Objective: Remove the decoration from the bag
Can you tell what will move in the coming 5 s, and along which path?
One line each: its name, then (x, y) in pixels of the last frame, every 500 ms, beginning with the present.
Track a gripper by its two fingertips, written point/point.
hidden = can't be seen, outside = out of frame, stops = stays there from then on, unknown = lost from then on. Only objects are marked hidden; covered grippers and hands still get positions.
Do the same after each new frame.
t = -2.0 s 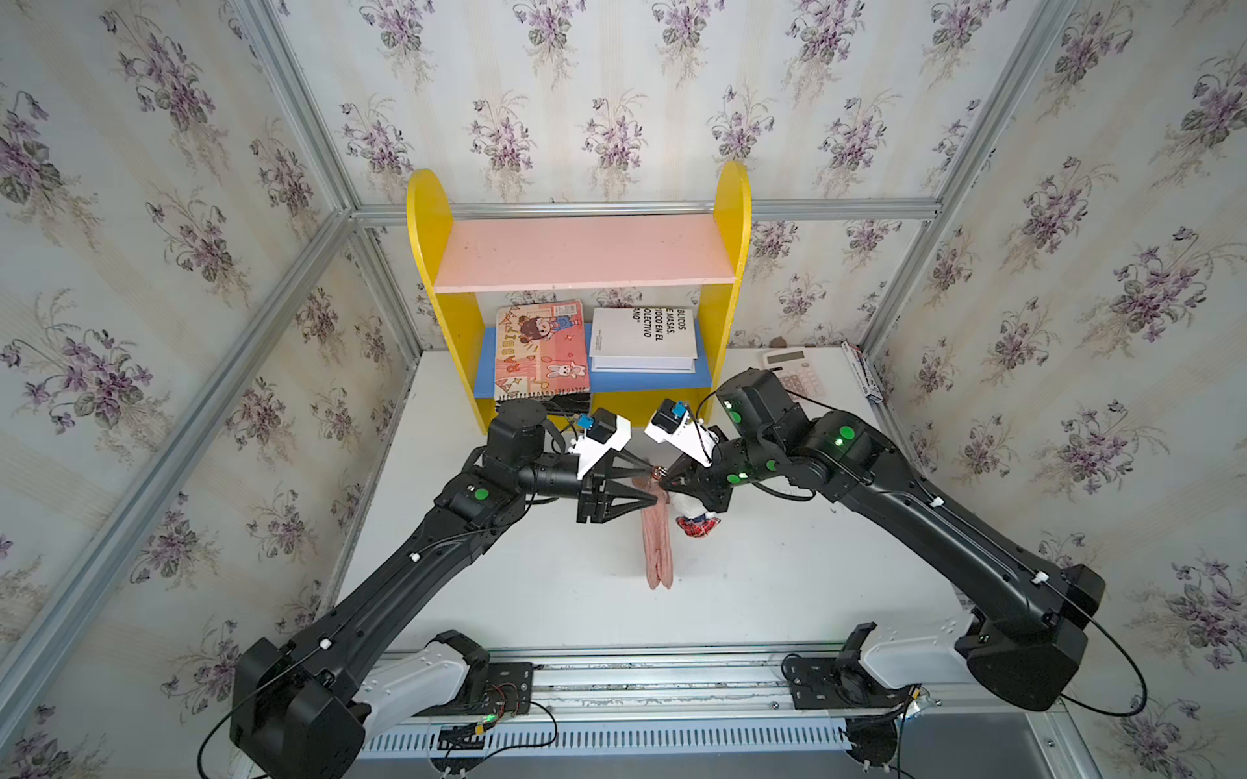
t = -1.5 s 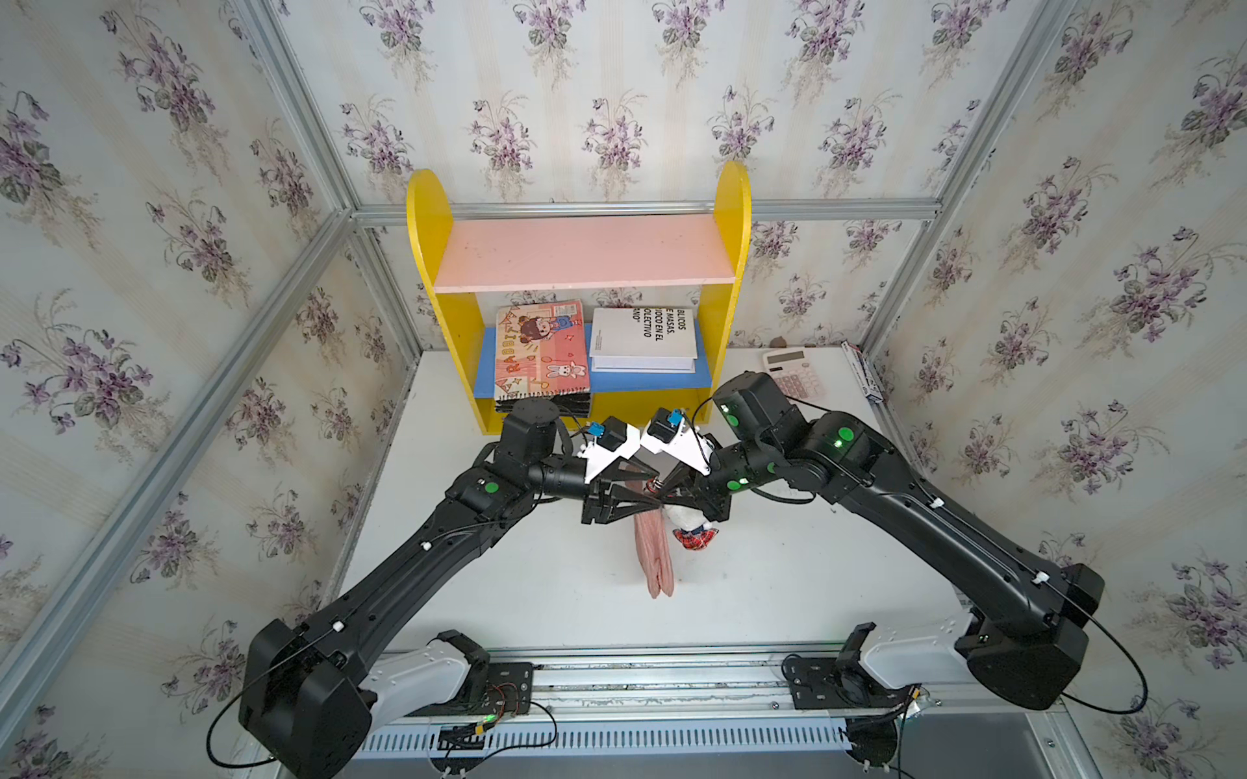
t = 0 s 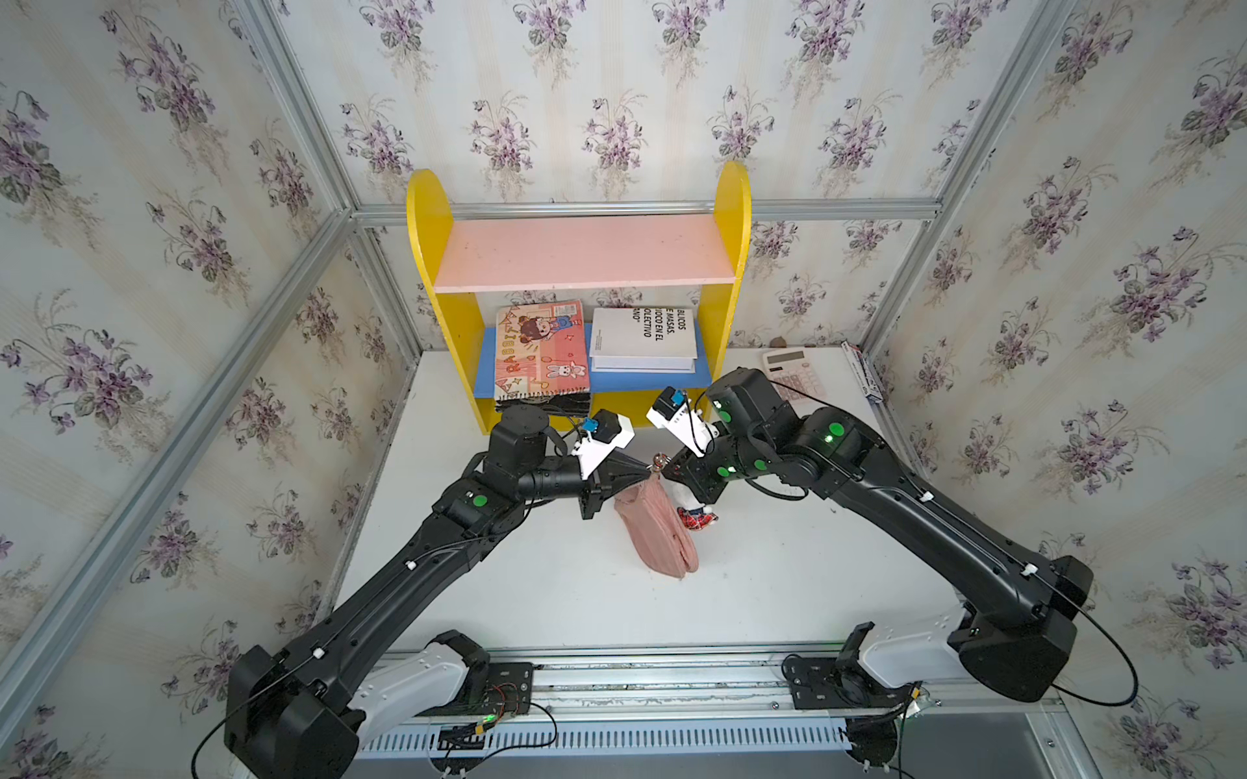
pink handbag: (657, 522) (655, 523) (654, 525) (652, 523) (650, 512) (649, 501) (645, 497) stops
white and red plush charm: (690, 504) (693, 506) (695, 509) (696, 508) (691, 497) (684, 487) (676, 483) stops
robot's left gripper: (649, 472)/(649, 474) (642, 467)/(648, 485) (653, 463)/(657, 479) (654, 472)/(655, 474) (652, 458)/(652, 460) (653, 445)/(654, 447) stops
robot's right gripper: (665, 472)/(668, 469) (666, 476)/(668, 472) (665, 483)/(668, 480) (667, 480)/(669, 476) (666, 466)/(669, 463) (662, 453)/(665, 451) (658, 449)/(662, 447) stops

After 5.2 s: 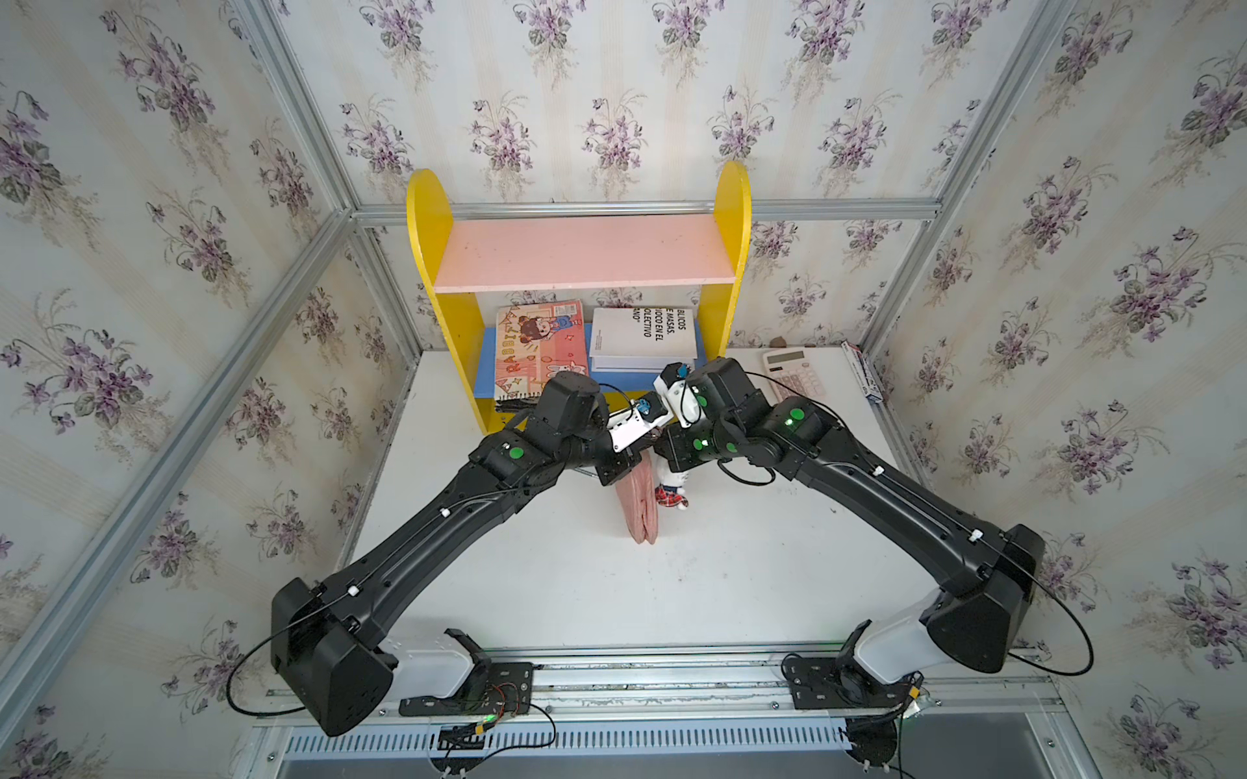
pink handbag: (637, 493) (640, 491) (636, 491) (630, 491) (623, 489) (620, 489) (602, 491) (584, 492) stops
white and red plush charm: (668, 485) (670, 481) (668, 479) (671, 473) (687, 491) (696, 502) (700, 489) (701, 469) (700, 462) stops
robot's left gripper: (653, 441)/(655, 445) (654, 437)/(655, 440) (655, 439)/(656, 442) (650, 440)/(652, 443) (640, 433)/(642, 435) (639, 428)/(643, 429) (617, 421)/(639, 429) (630, 444)/(659, 456) (673, 459)/(690, 470) (685, 460)/(700, 471) (692, 456)/(701, 462)
robot's right gripper: (653, 448)/(657, 447) (656, 445)/(660, 444) (655, 445)/(658, 444) (659, 426)/(662, 426) (678, 449)/(681, 449) (687, 472)/(689, 471) (691, 462)/(694, 461) (696, 435)/(698, 435) (689, 430)/(690, 429) stops

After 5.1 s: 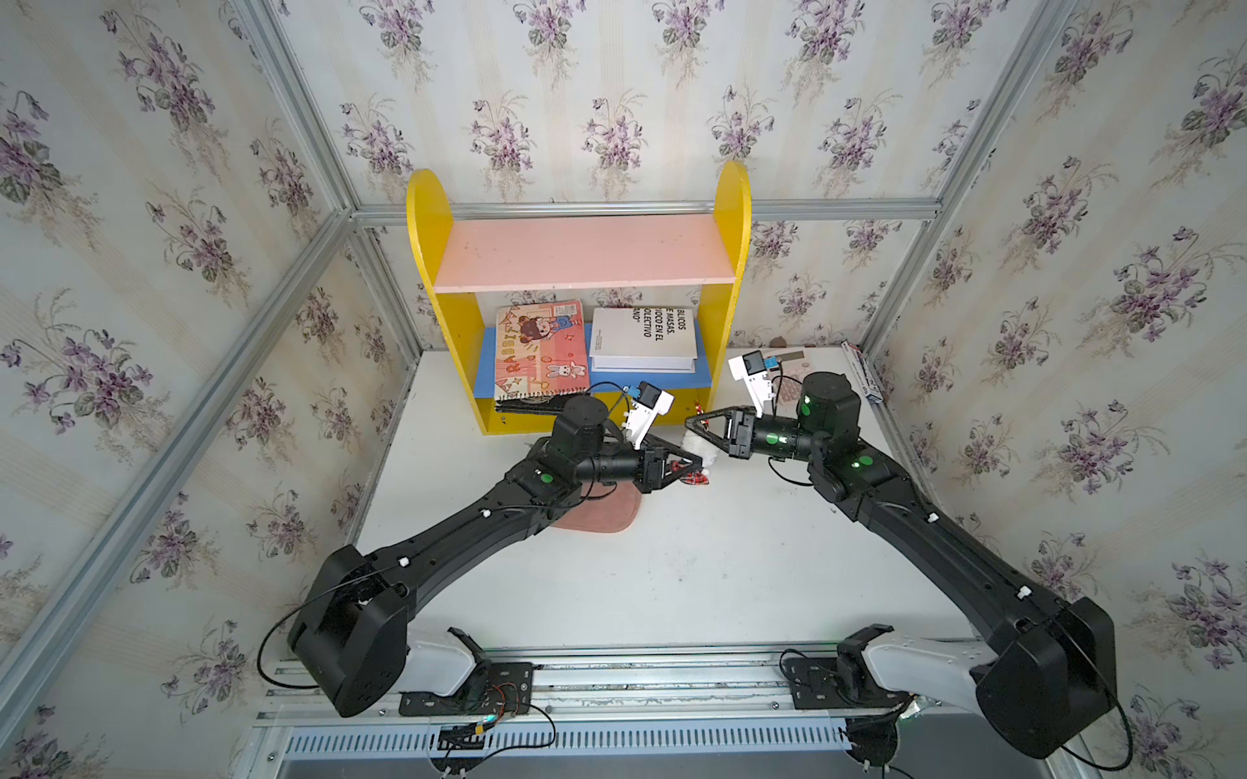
white and red plush charm: (696, 456) (696, 456) (696, 457) (694, 464) (707, 493) (707, 489) (715, 495) stops
robot's left gripper: (694, 456)/(700, 460) (696, 458)/(698, 460) (696, 459)/(698, 461) (693, 467)/(696, 469) (708, 494)/(711, 494) (708, 492)/(712, 491) (686, 480)/(710, 475) (618, 447)/(651, 450) (460, 434)/(503, 429) (462, 460)/(500, 457) (455, 456)/(503, 450)
robot's right gripper: (686, 423)/(686, 423) (685, 424)/(687, 423) (681, 427)/(686, 425) (679, 426)/(694, 421) (702, 411)/(721, 417) (713, 420)/(733, 428) (713, 419)/(734, 429) (737, 421)/(768, 430) (801, 441)/(852, 454) stops

